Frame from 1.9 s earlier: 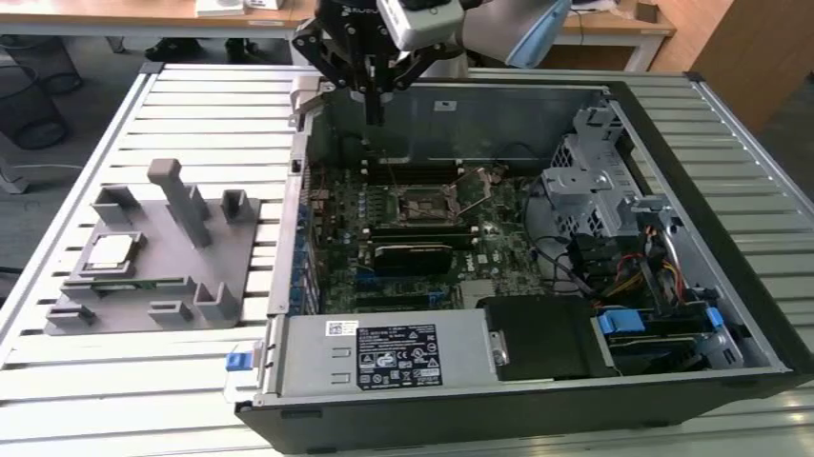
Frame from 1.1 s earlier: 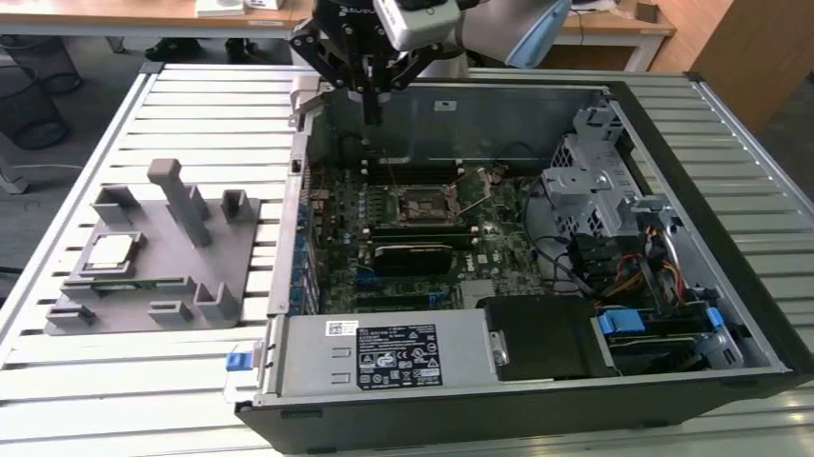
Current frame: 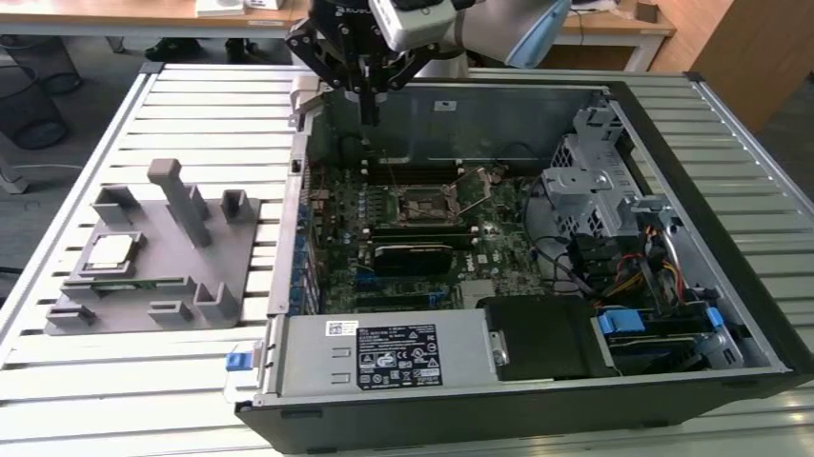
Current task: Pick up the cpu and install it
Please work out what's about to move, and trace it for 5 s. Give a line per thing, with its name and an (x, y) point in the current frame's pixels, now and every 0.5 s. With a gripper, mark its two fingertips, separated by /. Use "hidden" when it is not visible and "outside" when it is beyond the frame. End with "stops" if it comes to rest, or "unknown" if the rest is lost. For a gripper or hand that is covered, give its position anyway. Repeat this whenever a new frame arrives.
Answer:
gripper: (369, 126)/(369, 126) (368, 127)/(367, 127) (365, 127)/(365, 127) (363, 127)/(362, 127) (360, 127)/(360, 127) (358, 127)/(358, 127) (356, 127)/(356, 127) (354, 128)/(354, 127) stops

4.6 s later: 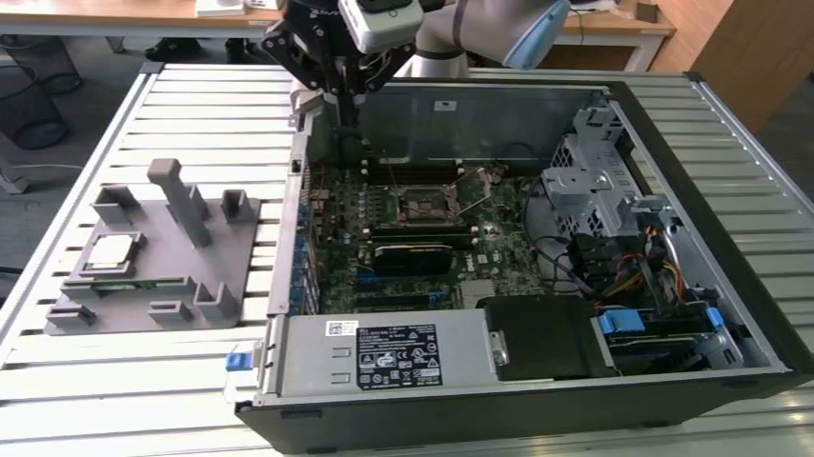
gripper: (350, 128)/(349, 128) (348, 128)/(347, 128) (345, 129)/(345, 128) (343, 129)/(342, 129) (341, 129)/(340, 129) (339, 129)/(338, 129) (336, 130)/(335, 130) (334, 130)/(333, 130) (332, 130)/(331, 130) (326, 131)/(326, 131) (318, 131)/(317, 131)

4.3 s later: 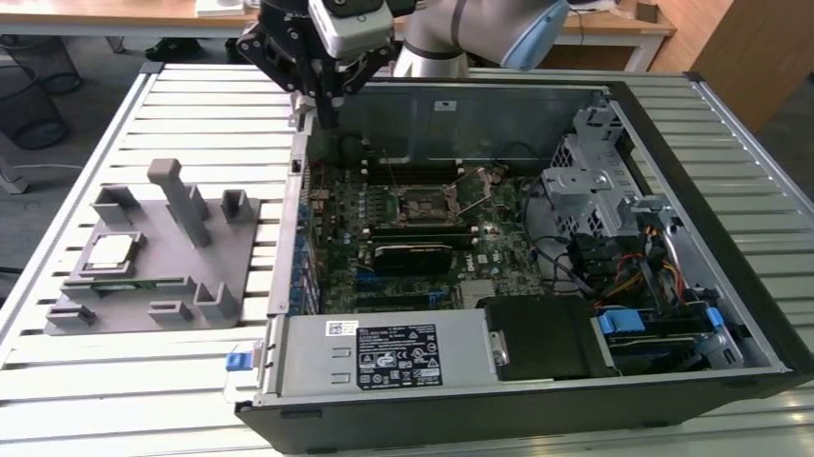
gripper: (329, 131)/(328, 131) (321, 131)/(321, 131) (315, 129)/(315, 129) (309, 128)/(309, 128) (303, 128)/(302, 128) (297, 128)/(296, 128) (292, 128)/(292, 128) (287, 129)/(287, 129) (282, 129)/(282, 129) (276, 129)/(275, 129) (267, 129)/(266, 129)

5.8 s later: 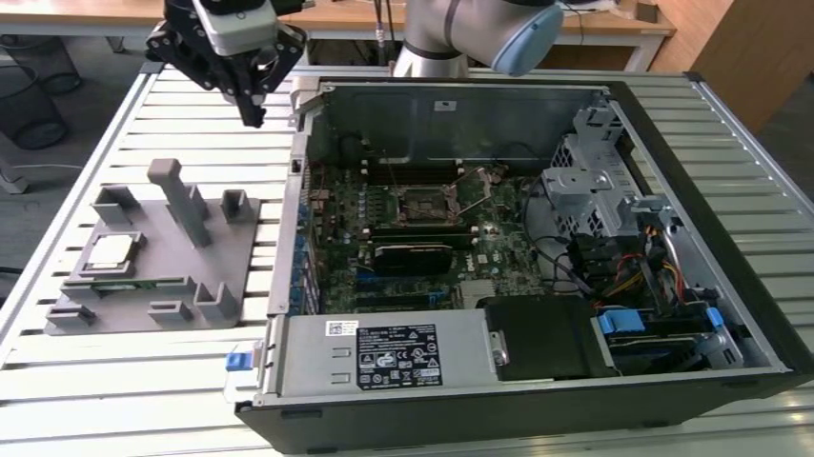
gripper: (256, 129)/(255, 129) (248, 129)/(248, 129) (240, 129)/(239, 129) (230, 129)/(230, 129) (221, 129)/(220, 128) (211, 129)/(211, 129) (203, 129)/(202, 129) (197, 130)/(197, 130) (191, 130)/(191, 130) (187, 131)/(186, 131) (182, 133)/(181, 132)

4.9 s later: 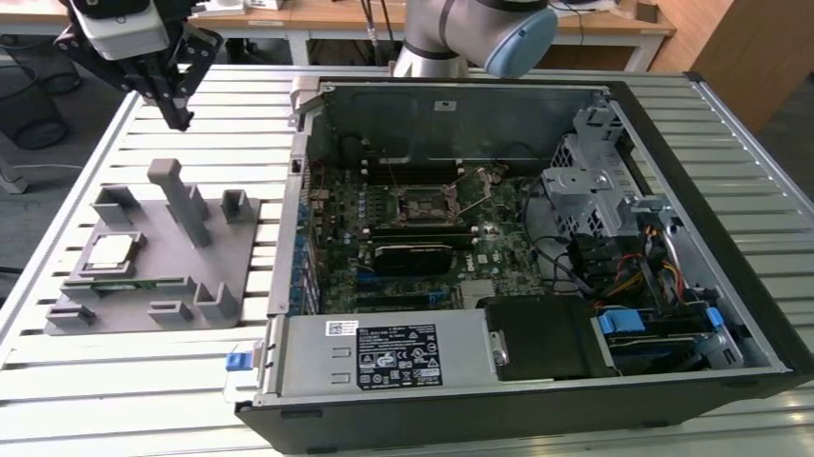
gripper: (183, 132)/(182, 132) (178, 134)/(177, 133) (173, 135)/(172, 135) (167, 137)/(166, 137) (161, 138)/(161, 138) (156, 140)/(155, 140) (150, 141)/(150, 141) (144, 143)/(143, 143) (137, 146)/(136, 146) (129, 148)/(128, 148) (121, 150)/(121, 150)

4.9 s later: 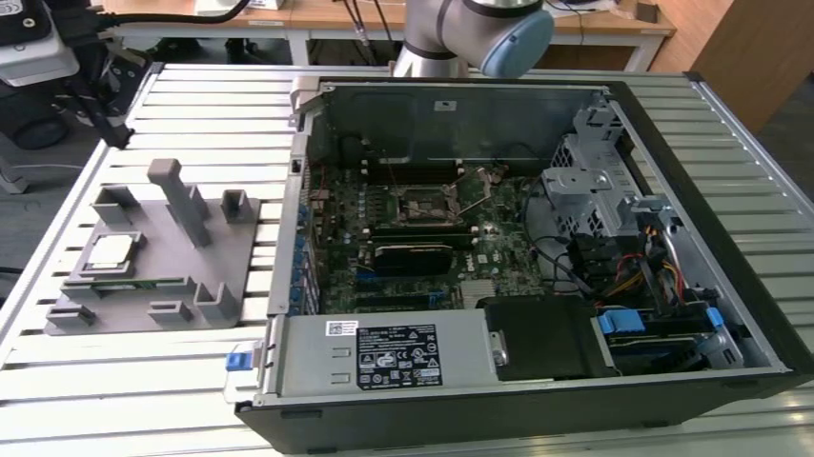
gripper: (123, 150)/(122, 150) (115, 151)/(114, 151) (107, 152)/(106, 152) (98, 152)/(98, 152) (88, 154)/(87, 154) (79, 155)/(79, 155) (70, 156)/(69, 156) (61, 157)/(60, 156) (54, 157)/(53, 157) (47, 158)/(46, 158) (41, 158)/(40, 158)

